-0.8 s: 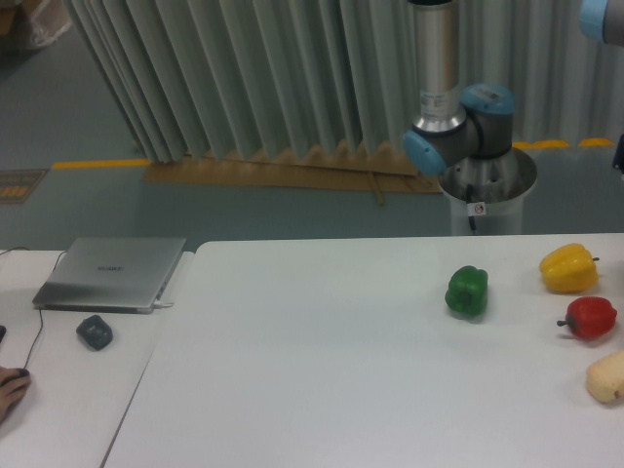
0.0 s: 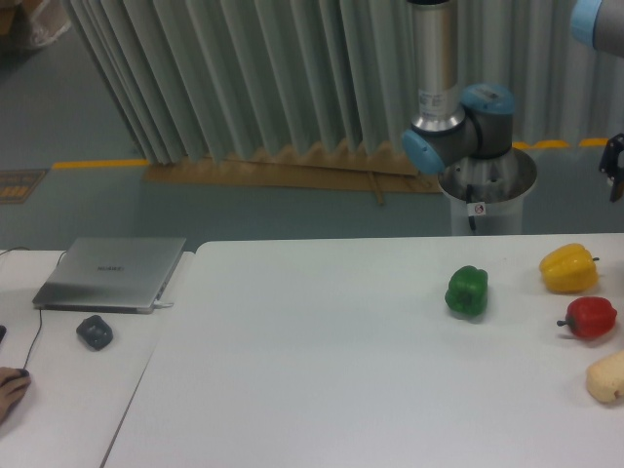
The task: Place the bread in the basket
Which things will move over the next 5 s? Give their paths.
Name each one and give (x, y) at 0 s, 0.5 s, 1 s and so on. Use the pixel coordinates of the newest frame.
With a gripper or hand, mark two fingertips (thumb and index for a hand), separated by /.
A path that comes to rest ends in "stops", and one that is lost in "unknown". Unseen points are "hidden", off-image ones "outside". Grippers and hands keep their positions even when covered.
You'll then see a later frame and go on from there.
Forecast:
pale bread roll: (609, 377) (609, 377) (609, 377) (609, 377) (609, 377) (609, 377) (609, 377) (611, 382) (620, 354) hidden hidden
gripper: outside/(618, 200) outside/(613, 200) outside/(589, 221) outside/(597, 264) outside/(602, 336) outside/(601, 348) outside/(606, 354) outside outside outside outside

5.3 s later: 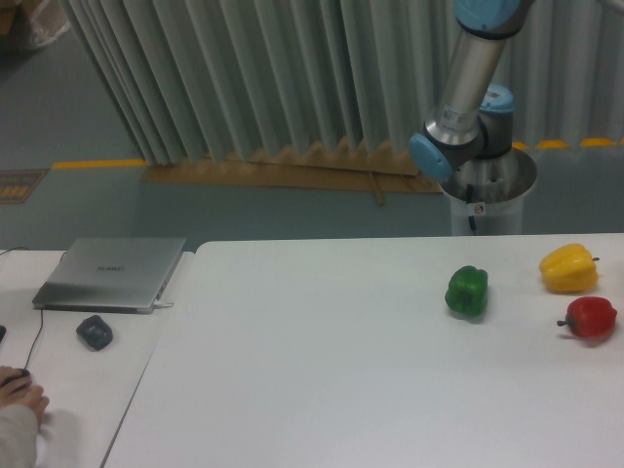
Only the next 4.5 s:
black wired computer mouse: (15, 380) (15, 380) (15, 378) (13, 378) (27, 370) stops
human hand: (4, 386)/(27, 378) (2, 382)/(21, 361) (0, 380)/(7, 364) (0, 381)/(3, 364) (5, 386)/(14, 358) stops
gripper: outside outside outside outside outside outside outside outside outside (600, 329)/(574, 290)

